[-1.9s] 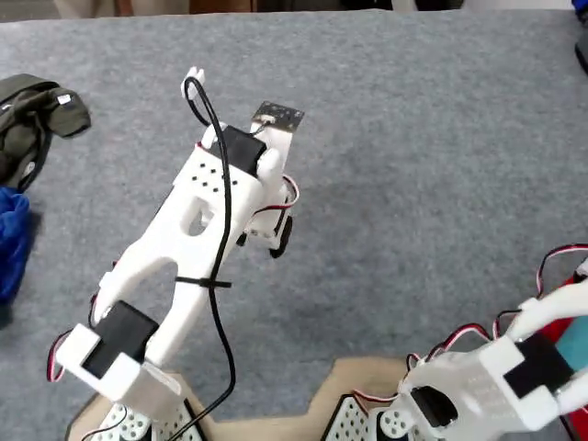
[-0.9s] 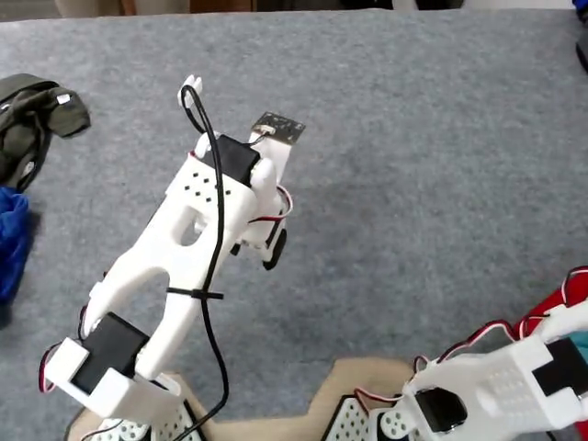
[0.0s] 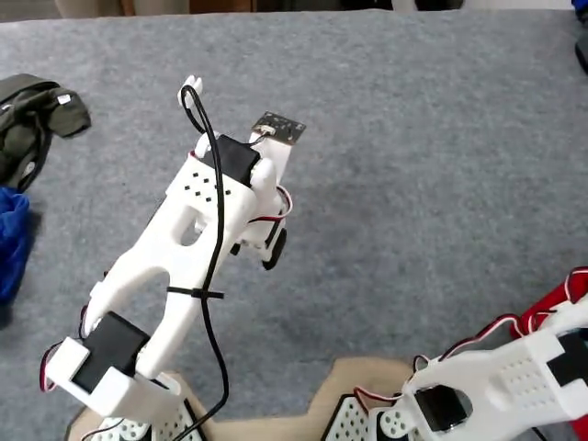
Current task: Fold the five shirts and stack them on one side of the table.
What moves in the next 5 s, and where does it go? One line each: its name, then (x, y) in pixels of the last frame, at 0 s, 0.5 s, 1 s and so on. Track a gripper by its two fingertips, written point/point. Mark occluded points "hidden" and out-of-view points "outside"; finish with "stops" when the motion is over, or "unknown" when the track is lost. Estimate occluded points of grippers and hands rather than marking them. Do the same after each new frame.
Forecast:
blue printed T-shirt: (7, 241) (7, 241) (7, 241) (7, 241) (7, 241) (7, 241) (7, 241) (7, 241) (8, 240) (9, 238) (13, 220)
folded teal shirt: (581, 354) (581, 354) (579, 347) (574, 339) (572, 335) stops
left gripper: (268, 266)/(235, 252) (267, 267)/(235, 252) (267, 267)/(235, 252) (267, 267)/(235, 252) (267, 267)/(234, 251) (240, 255)/(207, 244) (136, 208)/(101, 215) outside outside outside outside
right gripper: outside outside outside outside outside outside (498, 263)/(529, 279) (404, 220)/(441, 225) (381, 212)/(428, 211) (361, 204)/(417, 198) (379, 201)/(436, 198)

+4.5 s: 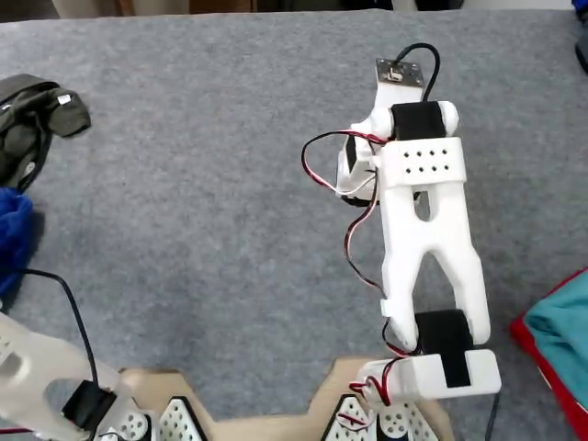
blue printed T-shirt: (9, 239) (13, 222) (147, 186) (191, 198) (229, 212) (264, 227) (278, 238) (285, 243) (285, 241) (277, 239) (268, 236)
left gripper: outside outside (147, 152)/(133, 154) (226, 162)/(213, 163) (311, 174)/(298, 172) (368, 183)/(354, 180) (252, 177)/(222, 180) (188, 185)/(157, 189) (168, 204)/(153, 205) (150, 203)/(139, 203) (145, 183)/(123, 186)
right gripper: (360, 204)/(415, 198) (377, 201)/(435, 198) (461, 219)/(514, 229) (479, 227)/(532, 238) (492, 233)/(546, 244) (498, 235)/(552, 246) (459, 210)/(505, 215) (433, 187)/(473, 190) (417, 169)/(457, 171) (393, 151)/(429, 152) (381, 141)/(415, 141)

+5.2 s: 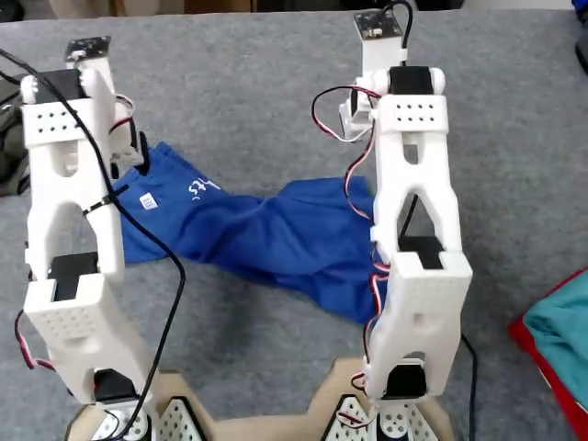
blue printed T-shirt: (265, 234) (265, 234) (259, 232) (260, 236) (259, 240) (256, 244) (253, 247) (253, 248) (268, 207) (264, 164) (265, 144)
left gripper: (144, 172)/(115, 176) (135, 142)/(107, 147) (161, 147)/(149, 150) (143, 175)/(132, 177) (133, 200)/(123, 202) (129, 224)/(119, 225) (124, 247)/(114, 248) (123, 252)/(113, 253) (109, 173)/(98, 175) (65, 146)/(53, 150) (65, 122)/(53, 126)
right gripper: (379, 138)/(412, 138) (367, 141)/(404, 140) (366, 142)/(402, 141) (366, 142)/(402, 141) (356, 151)/(387, 149) (339, 165)/(363, 163) (323, 179)/(338, 177) (322, 182)/(332, 180) (369, 95)/(380, 95) (430, 32)/(445, 32) outside

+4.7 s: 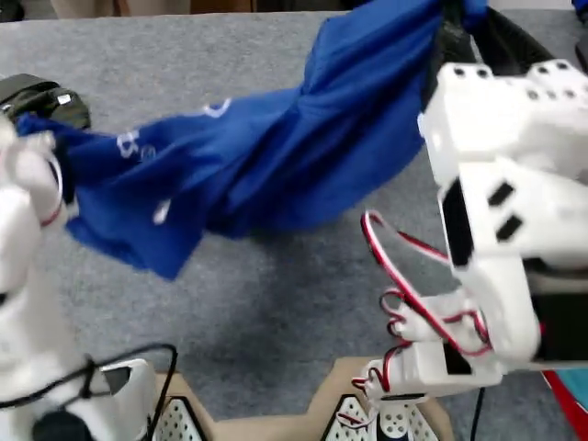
blue printed T-shirt: (262, 147) (266, 142) (220, 99) (273, 197) (282, 232) (292, 256) stops
left gripper: (48, 136)/(35, 140) (77, 112)/(64, 118) (53, 85)/(41, 90) (157, 232)/(146, 233) (178, 285)/(157, 280) (185, 290)/(147, 287) (163, 265)/(112, 274) (143, 273)/(78, 289) stops
right gripper: (455, 7)/(470, 7) outside outside (404, 81)/(416, 81) (406, 191)/(419, 190) (403, 237)/(430, 233) (324, 179)/(359, 173) (249, 129)/(279, 122) (251, 133)/(276, 127) (253, 136)/(272, 131) (257, 133)/(270, 130)

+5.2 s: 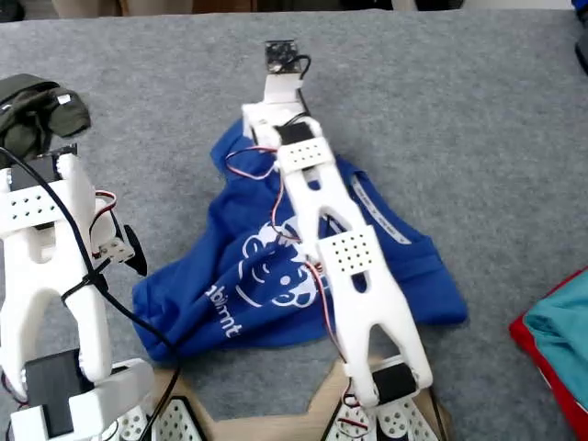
blue printed T-shirt: (293, 256) (294, 253) (294, 250) (295, 246) (297, 240) (291, 239) (280, 225) (262, 179) (267, 177) (272, 176) (273, 175)
left gripper: (143, 273)/(78, 289) (133, 271)/(85, 292) (127, 272)/(94, 297) (143, 286)/(108, 308) (142, 288)/(117, 302) (124, 257)/(114, 261) (99, 168)/(90, 173) (79, 107)/(70, 112) (60, 118)/(49, 123) (41, 129)/(29, 135) (36, 130)/(24, 135)
right gripper: (259, 130)/(269, 128) (273, 114)/(283, 113) (284, 99)/(294, 100) (287, 88)/(296, 90) (301, 74)/(310, 77) (305, 68)/(314, 71) (314, 75)/(323, 78) (360, 14)/(369, 17) (412, 10)/(424, 11) (463, 5)/(480, 6) (494, 3)/(513, 3)

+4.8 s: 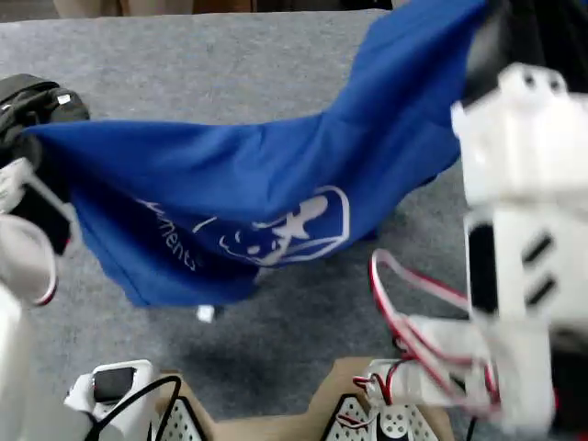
blue printed T-shirt: (276, 175) (269, 175) (261, 175) (257, 182) (255, 202) (258, 216) (260, 230) (263, 239) (265, 241) (266, 243) (265, 248)
left gripper: (29, 136)/(17, 141) (46, 120)/(34, 126) (63, 104)/(52, 110) (81, 110)/(71, 117) (101, 150)/(92, 156) (100, 185)/(91, 190) (100, 220)/(90, 224) (103, 251)/(93, 255) (112, 278)/(101, 281) (120, 305)/(109, 307) (130, 289)/(92, 299)
right gripper: (494, 3)/(513, 3) outside outside outside (397, 48)/(408, 50) (400, 116)/(411, 118) (403, 184)/(414, 186) (404, 234)/(416, 235) (404, 255)/(417, 255) (404, 276)/(418, 276) (401, 276)/(446, 280)

